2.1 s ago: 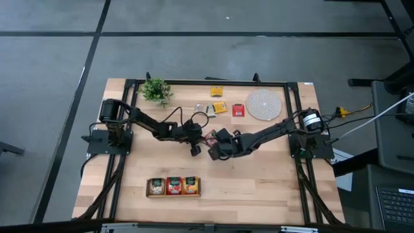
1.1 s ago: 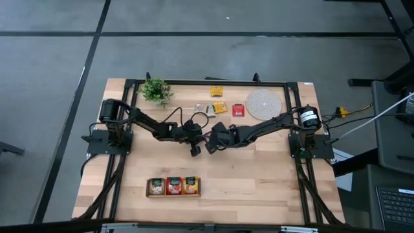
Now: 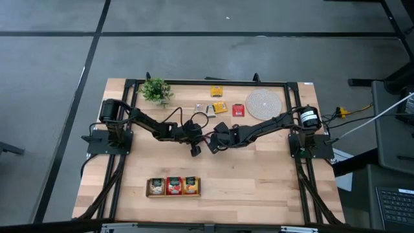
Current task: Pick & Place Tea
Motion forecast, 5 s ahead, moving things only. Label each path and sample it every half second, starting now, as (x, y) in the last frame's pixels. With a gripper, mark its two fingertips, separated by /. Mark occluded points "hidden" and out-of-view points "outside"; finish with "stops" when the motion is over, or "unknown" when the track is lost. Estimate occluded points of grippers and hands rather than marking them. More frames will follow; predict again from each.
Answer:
red tea bag: (211, 138) (210, 139) (210, 139) (210, 140) (205, 144) (198, 146) (194, 140) (191, 141) (190, 141) (188, 145) (181, 159)
robot's left gripper: (202, 141)/(202, 141) (202, 141)/(202, 141) (202, 141)/(203, 141) (198, 138)/(199, 139) (187, 134)/(187, 137) (186, 134)/(187, 136) (187, 134)/(187, 138) (187, 137)/(187, 140) (187, 140)/(187, 140) (186, 140)/(186, 140) (180, 153)/(180, 153)
robot's right gripper: (217, 138)/(220, 136) (217, 141)/(220, 139) (219, 141)/(219, 140) (219, 141)/(219, 141) (213, 144)/(213, 144) (201, 141)/(201, 141) (197, 140)/(197, 140) (193, 140)/(193, 140) (192, 141)/(192, 141) (196, 143)/(196, 140) (207, 148)/(209, 143)

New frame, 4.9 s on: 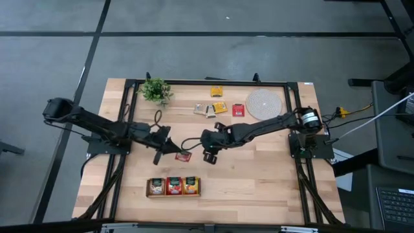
red tea bag: (183, 157) (174, 168) (173, 178) (173, 181) (173, 184) stops
red tea bag: (238, 110) (238, 110) (238, 110) (238, 110) (238, 110) (238, 110) (238, 110) (238, 110) hidden (238, 111) (231, 120)
robot's left gripper: (182, 151)/(182, 151) (171, 163)/(171, 163) (167, 172)/(167, 172) (171, 178)/(171, 178) (171, 179)/(171, 179) (171, 175)/(171, 177) (184, 154)/(185, 157) (190, 131)/(191, 133) (189, 132)/(190, 135) stops
robot's right gripper: (206, 147)/(208, 143) (209, 146)/(212, 142) (208, 146)/(211, 142) (205, 148)/(208, 144) (204, 148)/(207, 144) (203, 148)/(206, 144) (205, 137)/(209, 133) (222, 124)/(225, 121) (234, 113)/(234, 112) (239, 108)/(239, 108) (236, 121)/(236, 121)

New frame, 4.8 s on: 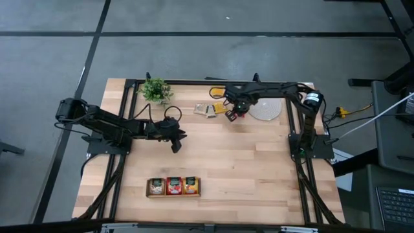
red tea bag: (238, 112) (221, 132) (211, 145) (209, 148) (210, 148) (210, 147) (211, 147) (212, 148) (211, 148) (209, 146) (204, 142)
robot's left gripper: (186, 133)/(187, 136) (186, 128)/(187, 131) (187, 127)/(189, 130) (198, 134)/(198, 135) (203, 141)/(203, 141) (204, 146)/(204, 146) (204, 146)/(204, 146) (205, 146)/(205, 146) (206, 147)/(206, 147) (200, 138)/(200, 139) (199, 133)/(200, 138)
robot's right gripper: (239, 115)/(239, 115) (225, 136)/(225, 136) (209, 150)/(209, 150) (217, 153)/(217, 152) (224, 157)/(224, 157) (225, 146)/(225, 146) (217, 158)/(221, 154) (214, 154)/(218, 151) (216, 151)/(216, 150) (216, 148)/(217, 148) (212, 141)/(212, 140)

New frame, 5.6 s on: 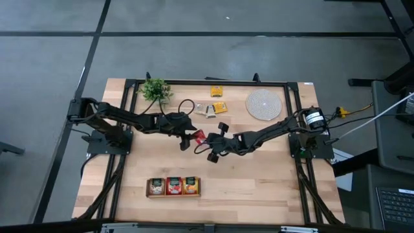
red tea bag: (199, 137) (196, 139) (193, 140) (188, 141) (183, 140) (183, 145) (185, 145) (186, 146) (186, 141) (186, 134) (185, 127)
robot's left gripper: (197, 130)/(199, 137) (198, 135)/(198, 135) (193, 139)/(193, 139) (183, 140)/(183, 140) (179, 139)/(179, 139) (180, 146)/(180, 146) (182, 146)/(182, 146) (183, 141)/(183, 142) (174, 131)/(175, 136) (172, 124)/(176, 130) (180, 122)/(183, 129)
robot's right gripper: (206, 139)/(206, 139) (204, 140)/(204, 138) (201, 147)/(203, 142) (193, 152)/(194, 147) (191, 149)/(190, 146) (190, 148)/(190, 144) (191, 148)/(190, 146) (190, 146)/(190, 146) (192, 148)/(192, 148) (191, 129)/(192, 129) (188, 127)/(189, 126)

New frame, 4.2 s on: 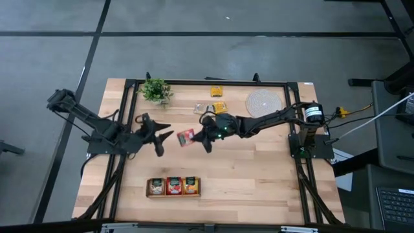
red tea bag: (186, 138) (186, 131) (185, 124) (184, 127) (183, 129) (176, 161) (168, 182) (168, 184) (172, 182) stops
robot's left gripper: (171, 126)/(174, 131) (174, 122)/(178, 128) (180, 121)/(183, 127) (181, 124)/(181, 124) (179, 130)/(179, 130) (169, 161)/(169, 161) (164, 178)/(164, 178) (166, 180)/(166, 180) (170, 180)/(170, 180) stops
robot's right gripper: (191, 140)/(191, 139) (190, 129)/(190, 128) (188, 127)/(189, 126) (188, 127)/(189, 126) (190, 140)/(191, 136) (197, 154)/(198, 151) (203, 156)/(205, 153) (203, 155)/(205, 153) (205, 153)/(207, 151) (207, 152)/(210, 150) (207, 150)/(210, 147)

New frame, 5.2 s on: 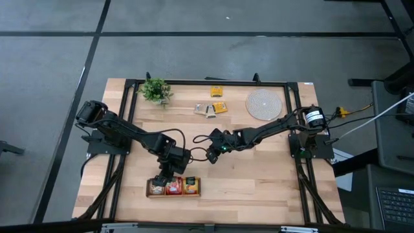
yellow tea bag: (217, 91) (217, 91) (217, 91) (217, 91) (217, 91) (217, 91) (217, 91) (219, 93) (219, 103) (213, 116) (205, 128)
yellow tea bag: (220, 107) (220, 107) (220, 107) (220, 107) (220, 107) (220, 107) (220, 107) (220, 107) (219, 113) (211, 124) (212, 125)
robot's left gripper: (172, 178)/(171, 181) (177, 173)/(175, 177) (180, 144)/(180, 148) (183, 128)/(184, 131) (184, 122)/(185, 124) stops
robot's right gripper: (207, 150)/(210, 147) (208, 148)/(210, 145) (208, 134)/(210, 132) (209, 104)/(209, 103) (216, 89)/(216, 89) (216, 87)/(216, 87) (217, 91)/(217, 91) (223, 94)/(223, 94) (226, 105)/(226, 104) (219, 119)/(220, 119) (205, 140)/(205, 140)

